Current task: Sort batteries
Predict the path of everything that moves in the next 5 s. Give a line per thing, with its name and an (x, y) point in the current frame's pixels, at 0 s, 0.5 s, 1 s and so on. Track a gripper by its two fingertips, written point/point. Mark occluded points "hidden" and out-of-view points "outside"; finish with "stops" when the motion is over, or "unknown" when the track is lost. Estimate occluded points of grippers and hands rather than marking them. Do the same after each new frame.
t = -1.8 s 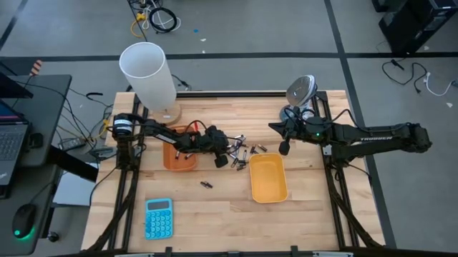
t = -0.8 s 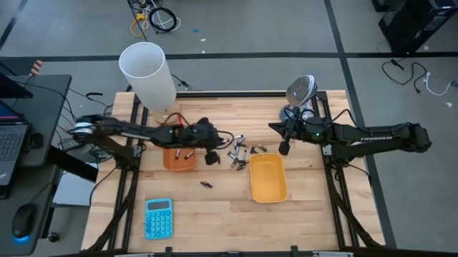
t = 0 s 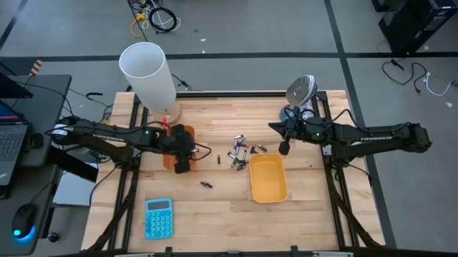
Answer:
robot's left gripper: (193, 149)/(193, 151) (174, 145)/(175, 146) (174, 143)/(175, 144) (172, 143)/(175, 144) (172, 143)/(175, 144) (172, 143)/(175, 144) (172, 143)/(175, 144) (172, 143)/(175, 144) (171, 143)/(175, 145) (171, 143)/(176, 145) (175, 141)/(179, 144)

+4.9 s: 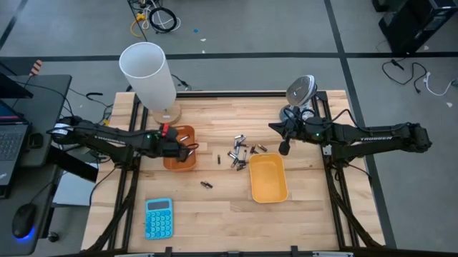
robot's left gripper: (174, 142)/(178, 144) (195, 138)/(198, 142) (216, 132)/(217, 138) (229, 140)/(230, 145) (234, 151)/(233, 156) (231, 158)/(230, 162) (233, 154)/(232, 157) (231, 151)/(230, 154) (229, 153)/(228, 156) stops

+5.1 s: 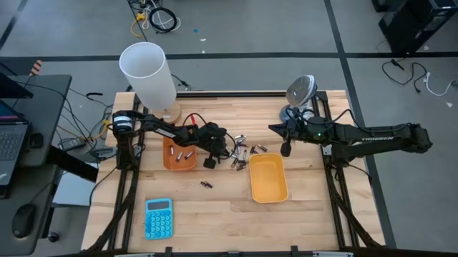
robot's left gripper: (228, 155)/(228, 156) (228, 155)/(228, 156) (229, 154)/(228, 155) (229, 153)/(228, 154) (225, 153)/(225, 154) (211, 152)/(211, 152) (193, 151)/(193, 152) (192, 149)/(192, 150) (171, 141)/(171, 142) (170, 147)/(170, 148) (171, 150)/(171, 151)

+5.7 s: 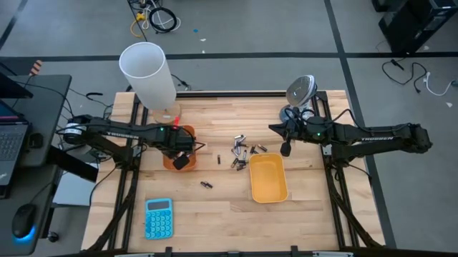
slim silver battery: (234, 152) (234, 152) (234, 152) (234, 152) (234, 152) hidden hidden hidden hidden (232, 122) (246, 114)
robot's left gripper: (174, 150)/(174, 151) (173, 148)/(175, 151) (185, 144)/(187, 148) (225, 129)/(226, 134) (233, 137)/(233, 141) (237, 149)/(236, 153) (236, 152)/(234, 155) (233, 152)/(232, 155) (232, 154)/(232, 155) (233, 151)/(233, 151) (231, 140)/(231, 140)

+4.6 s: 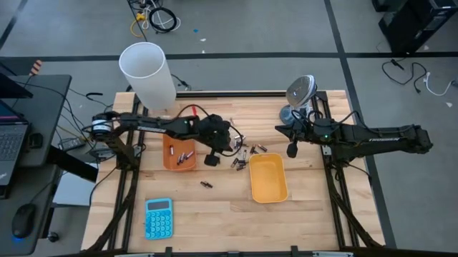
slim silver battery: (232, 122) (249, 113) (264, 105) (272, 101) (275, 99) hidden hidden (275, 99) stops
robot's left gripper: (232, 151)/(232, 151) (231, 139)/(231, 139) (230, 131)/(230, 131) (217, 120)/(217, 120) (216, 122)/(216, 122) (231, 119)/(231, 119) (225, 107)/(225, 107) (198, 96)/(198, 96) (192, 95)/(192, 95) stops
robot's right gripper: (275, 128)/(275, 128) (277, 123)/(277, 123) (272, 111)/(272, 111) (267, 103)/(267, 103) (272, 105)/(272, 105) (280, 103)/(280, 103) (262, 85)/(262, 85) (255, 87)/(255, 87) (256, 95)/(256, 95) (263, 99)/(263, 99) (272, 94)/(272, 94)

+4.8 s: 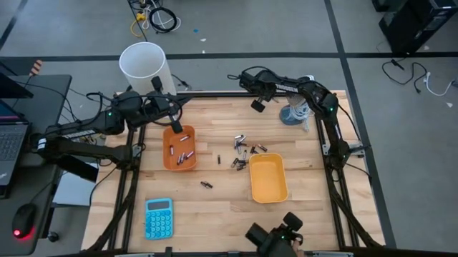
robot's right gripper: (270, 96)/(270, 96) (272, 96)/(272, 96) (274, 99)/(274, 99) (276, 98)/(276, 98) (266, 106)/(266, 106) (264, 111)/(264, 111) (269, 117)/(269, 117) (278, 118)/(278, 118) (280, 125)/(280, 125) (281, 129)/(280, 127) (273, 125)/(272, 120)

